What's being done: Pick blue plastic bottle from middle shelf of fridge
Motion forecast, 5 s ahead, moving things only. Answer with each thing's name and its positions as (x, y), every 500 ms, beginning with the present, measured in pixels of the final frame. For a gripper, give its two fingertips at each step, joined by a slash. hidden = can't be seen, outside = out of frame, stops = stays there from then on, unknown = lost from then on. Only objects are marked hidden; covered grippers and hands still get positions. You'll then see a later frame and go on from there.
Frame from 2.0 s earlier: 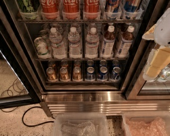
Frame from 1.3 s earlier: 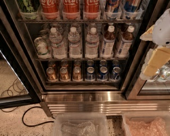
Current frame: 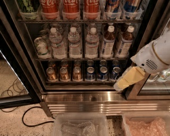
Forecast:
robot gripper: (116, 88)/(131, 59) (114, 88)/(130, 59) (109, 83)/(128, 59) (103, 76)/(126, 58) (100, 69)/(126, 56) (96, 66)/(122, 54) (88, 65)/(115, 53) (87, 66)/(111, 55) (87, 67)/(110, 56) (92, 66)/(116, 57) (96, 65)/(121, 58)

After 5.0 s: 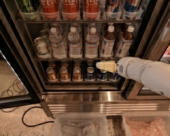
robot gripper: (96, 65)/(121, 58) (93, 62)/(119, 59) (90, 59)/(116, 60) (86, 57)/(114, 59) (82, 55)/(112, 53) (79, 55)/(111, 49) (79, 58)/(111, 50) (82, 58)/(113, 52) (84, 56)/(115, 50) (85, 53)/(117, 49) (86, 52)/(117, 47)

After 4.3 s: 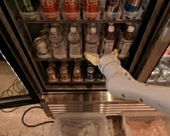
robot gripper: (85, 53)/(116, 49) (85, 52)/(117, 47) (86, 51)/(117, 46) (88, 50)/(118, 45) (92, 50)/(118, 45) (95, 50)/(119, 45) (96, 48)/(119, 44) (98, 46)/(117, 43) (99, 44)/(115, 42) (99, 43)/(115, 41) (99, 42)/(115, 41)

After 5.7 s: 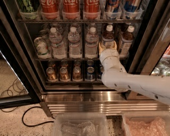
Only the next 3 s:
tea bottle with blue label: (108, 42) (108, 40) (108, 38) (110, 37) (111, 39) (110, 41) (113, 41)
robot gripper: (100, 42)/(114, 41) (100, 40)/(115, 39) (99, 38)/(116, 38) (101, 36)/(118, 36) (101, 37)/(119, 37) (101, 41)/(119, 40) (103, 41)/(122, 40)

